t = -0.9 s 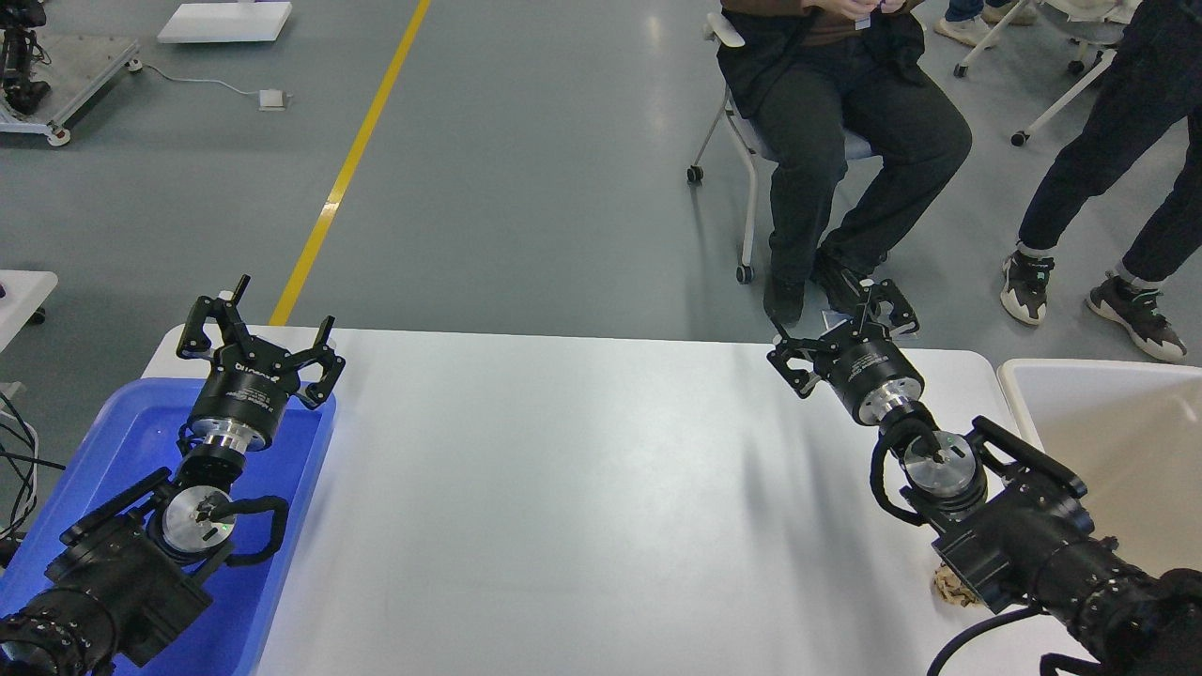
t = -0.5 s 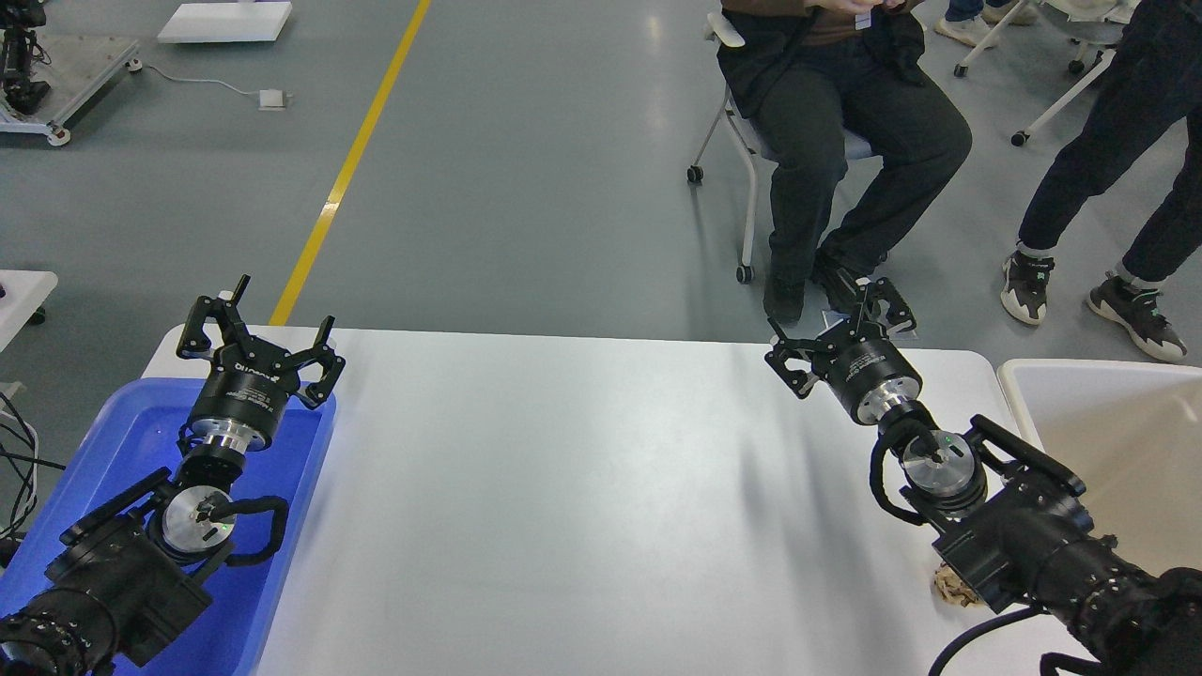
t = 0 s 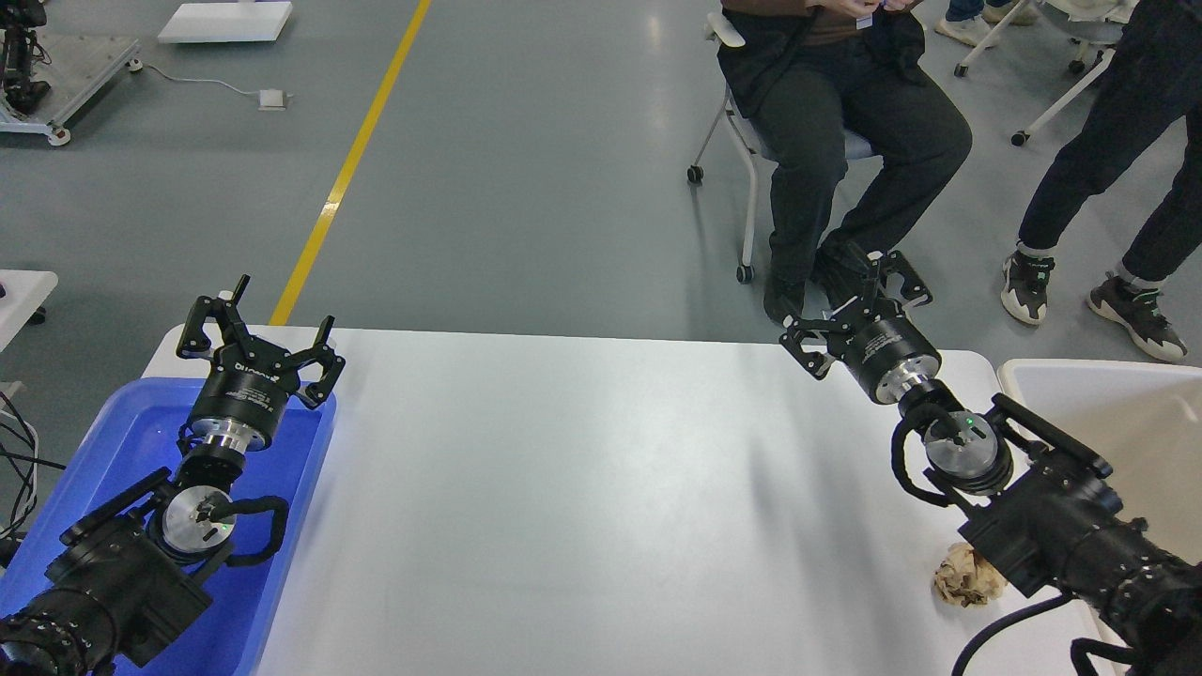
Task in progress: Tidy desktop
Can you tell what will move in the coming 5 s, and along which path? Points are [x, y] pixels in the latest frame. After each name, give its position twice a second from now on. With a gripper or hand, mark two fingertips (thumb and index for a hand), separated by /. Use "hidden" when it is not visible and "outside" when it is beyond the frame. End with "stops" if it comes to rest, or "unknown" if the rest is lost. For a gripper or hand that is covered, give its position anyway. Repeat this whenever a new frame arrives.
crumpled brown paper ball: [971, 573] [971, 573] [971, 573] [971, 573] [971, 573] [971, 573] [971, 573] [971, 573] [971, 571] [993, 505] [1074, 405]
multicoloured puzzle cube: hidden [886, 2] hidden hidden [885, 39] [926, 101] [949, 141] [950, 186] [952, 173] [980, 173] [969, 158]
hand on the left: [871, 0]/[879, 6] [875, 0]/[881, 6] [870, 0]/[877, 4] [873, 10]/[883, 29] [877, 19]/[889, 53] [915, 86]/[938, 117] [937, 125]/[950, 159] [941, 165]/[945, 201] [941, 158]/[948, 175] [963, 161]/[976, 186] [952, 152]/[964, 178]
hand on the right: [896, 0]/[886, 8] [900, 0]/[890, 9] [898, 0]/[889, 8] [900, 10]/[895, 29] [901, 19]/[901, 50] [941, 82]/[941, 117] [963, 123]/[958, 159] [967, 163]/[962, 205] [971, 156]/[960, 194] [999, 156]/[987, 192] [984, 141]/[980, 176]
robot's right gripper: [859, 250]/[794, 297] [910, 172]/[851, 241] [918, 245]/[916, 313] [938, 410]/[989, 427] [922, 503]/[978, 497] [919, 524]/[975, 513] [924, 540]/[981, 528] [923, 545]/[957, 537] [950, 543]/[950, 543] [962, 486]/[962, 486] [1049, 373]/[1049, 373]

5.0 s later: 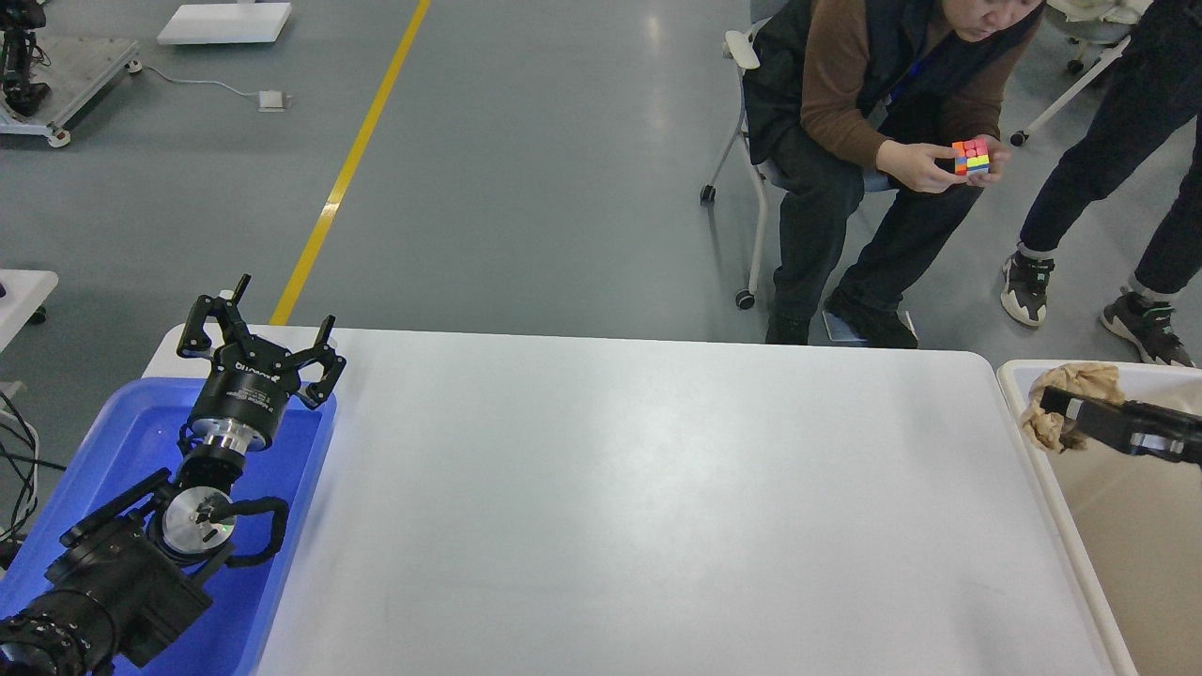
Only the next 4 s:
crumpled brown paper ball: [1072, 406] [1193, 365] [1180, 427] [1162, 460] [1167, 484] hidden hidden hidden hidden
multicoloured puzzle cube: [969, 158] [964, 152] [967, 144] [966, 158] [964, 169] [966, 169] [966, 171] [959, 171] [959, 183]
hand on the left: [952, 152]/[964, 178] [949, 137]/[964, 169] [955, 128]/[964, 163] [956, 140]/[958, 182] [954, 151]/[957, 192] [955, 153]/[962, 187] [956, 157]/[964, 191] [953, 158]/[960, 190] [955, 167]/[961, 200]
robot's right gripper: [1048, 373]/[1048, 373] outside outside [1184, 452]/[1184, 452] outside outside outside/[1178, 429] [1109, 206]/[1033, 261] [965, 225]/[892, 263]

